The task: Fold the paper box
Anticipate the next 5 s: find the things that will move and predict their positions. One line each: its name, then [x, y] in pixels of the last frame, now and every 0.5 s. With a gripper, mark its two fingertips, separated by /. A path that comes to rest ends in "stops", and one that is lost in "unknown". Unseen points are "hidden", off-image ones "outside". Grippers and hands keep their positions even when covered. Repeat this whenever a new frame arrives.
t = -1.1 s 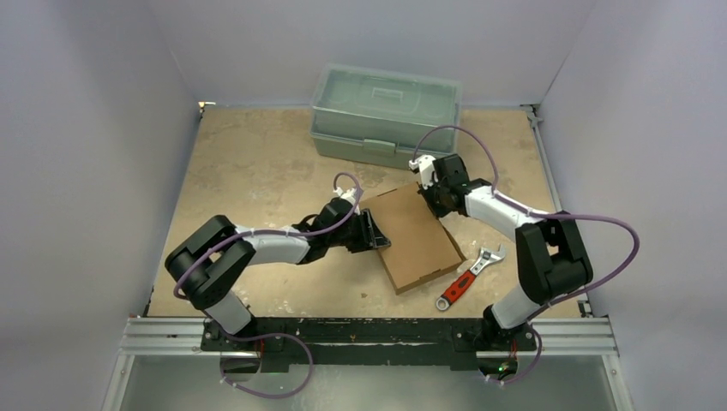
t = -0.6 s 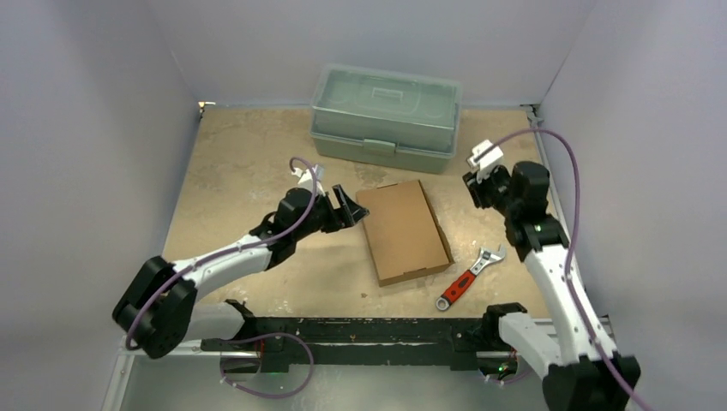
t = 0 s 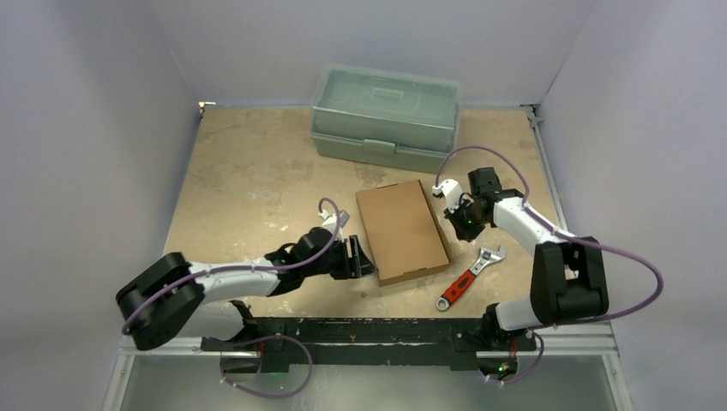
brown cardboard box: [403, 232] [401, 223] [401, 221] [401, 221] [401, 221] [401, 221] [401, 221] [399, 222] [397, 222] [397, 222] [399, 217]
robot's left gripper: [363, 268]/[376, 268] [390, 266]/[398, 266] [378, 257]/[391, 255] [391, 264]/[402, 262] [389, 258]/[401, 256] [387, 258]/[403, 256] [371, 238]/[392, 233] [360, 245]/[380, 241] [356, 244]/[373, 241] [370, 240]/[383, 238] [383, 240]/[391, 238]
robot's right gripper: [457, 237]/[457, 237] [439, 219]/[439, 219] [459, 229]/[459, 229] [451, 233]/[451, 233] [458, 235]/[458, 235] [460, 226]/[460, 226] [432, 207]/[432, 207] [451, 190]/[459, 184] [417, 217]/[436, 201] [415, 225]/[431, 217] [426, 209]/[436, 203]

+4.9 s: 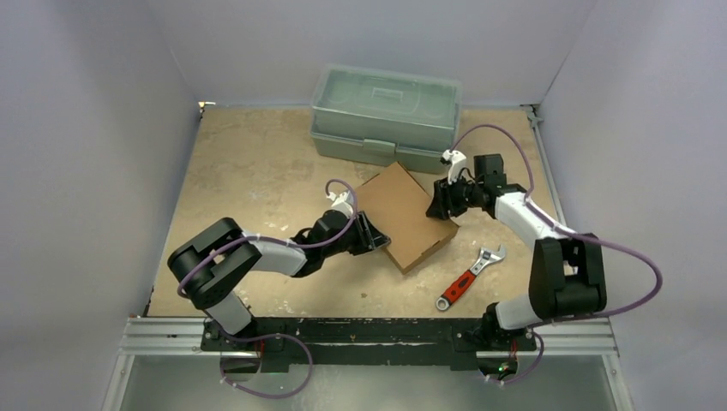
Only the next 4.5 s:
brown cardboard box: [402, 217] [381, 217] [370, 225] [366, 238] [365, 247] [367, 248] [387, 234] [397, 225] stops
robot's left gripper: [381, 241]/[389, 239] [369, 242]/[379, 239] [343, 255]/[354, 250] [333, 256]/[346, 250] [314, 272]/[315, 272] [328, 268]/[329, 268] [352, 242]/[353, 241] [347, 218]/[349, 217] [269, 162]/[303, 160] [255, 164]/[292, 164]
robot's right gripper: [425, 213]/[434, 208] [389, 220]/[393, 207] [391, 267]/[385, 247] [412, 260]/[407, 238] [417, 247]/[418, 224] [424, 228]/[429, 218] [425, 238]/[425, 238] [445, 223]/[447, 221] [476, 153]/[515, 137] [498, 159]/[544, 142]

